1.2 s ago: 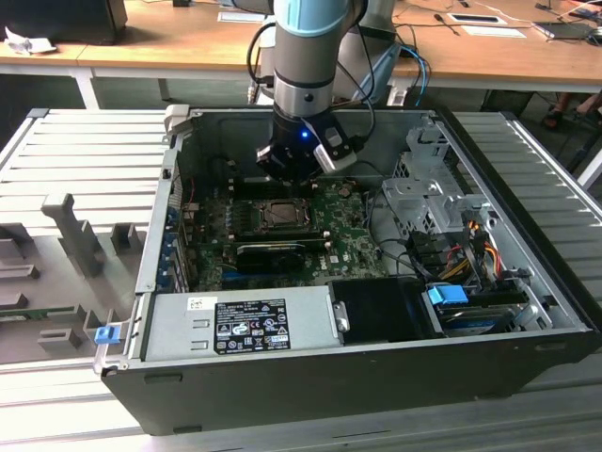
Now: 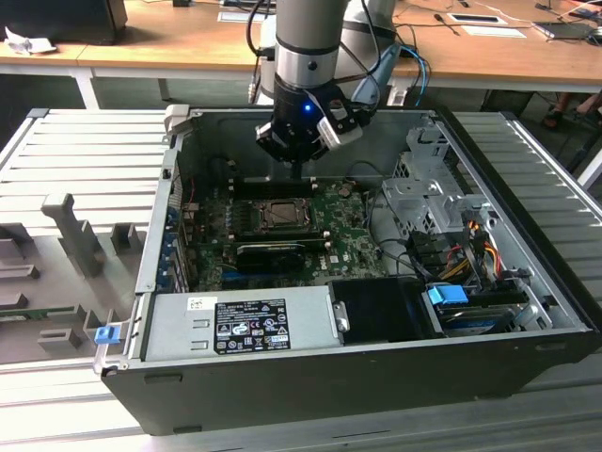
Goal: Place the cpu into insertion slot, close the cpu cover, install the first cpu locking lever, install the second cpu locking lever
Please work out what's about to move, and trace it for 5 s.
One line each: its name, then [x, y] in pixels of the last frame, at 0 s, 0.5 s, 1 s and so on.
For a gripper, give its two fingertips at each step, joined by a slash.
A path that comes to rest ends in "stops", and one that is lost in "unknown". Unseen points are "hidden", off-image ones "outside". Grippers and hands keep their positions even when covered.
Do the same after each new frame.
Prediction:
metal cpu locking lever: [307, 216] [307, 216] [307, 216] [307, 216] [304, 216] [299, 217] [293, 218] [291, 220] [289, 222] [287, 223] [285, 225]
gripper: [296, 178]/[295, 178] [297, 187]/[297, 187] [298, 200]/[298, 200] [299, 209]/[298, 209] [299, 216]/[299, 216] [296, 218]/[296, 218] [278, 220]/[277, 220] [268, 224]/[267, 224] stops

